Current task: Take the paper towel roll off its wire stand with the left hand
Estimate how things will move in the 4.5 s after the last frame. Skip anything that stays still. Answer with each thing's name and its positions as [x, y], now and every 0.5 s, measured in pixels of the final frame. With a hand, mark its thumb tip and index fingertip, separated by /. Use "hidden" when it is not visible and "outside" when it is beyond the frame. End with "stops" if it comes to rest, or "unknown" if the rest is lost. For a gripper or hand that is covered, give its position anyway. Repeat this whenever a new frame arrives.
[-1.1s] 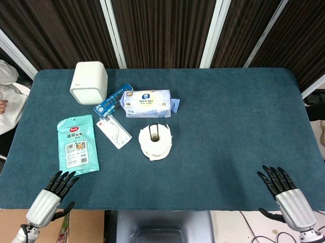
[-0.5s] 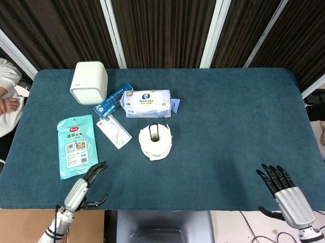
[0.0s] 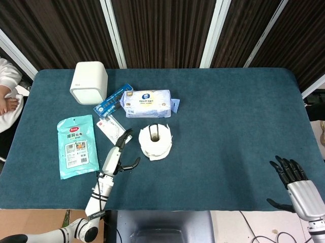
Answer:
white paper towel roll: [155, 142] [157, 141] [158, 140] [158, 136] [155, 119] [135, 108] [111, 132] [122, 152] stops
black wire stand: [155, 143] [156, 143] [158, 141] [161, 139] [169, 136] [171, 140] stops
left robot hand: [139, 158]/[132, 130] [153, 158]/[145, 131] [156, 154]/[147, 126] [156, 149]/[147, 123] [152, 138]/[138, 106] [132, 131]/[114, 95] [109, 150]/[96, 119] [119, 167]/[113, 139] [113, 169]/[108, 142] [92, 193]/[94, 166]
right robot hand: [267, 200]/[270, 162] [274, 197]/[279, 159] [277, 198]/[283, 159] [279, 198]/[285, 160] [280, 200]/[287, 161] [278, 201]/[284, 162] [275, 202]/[279, 164] [274, 203]/[278, 164] [272, 203]/[275, 164] [269, 204]/[270, 165]

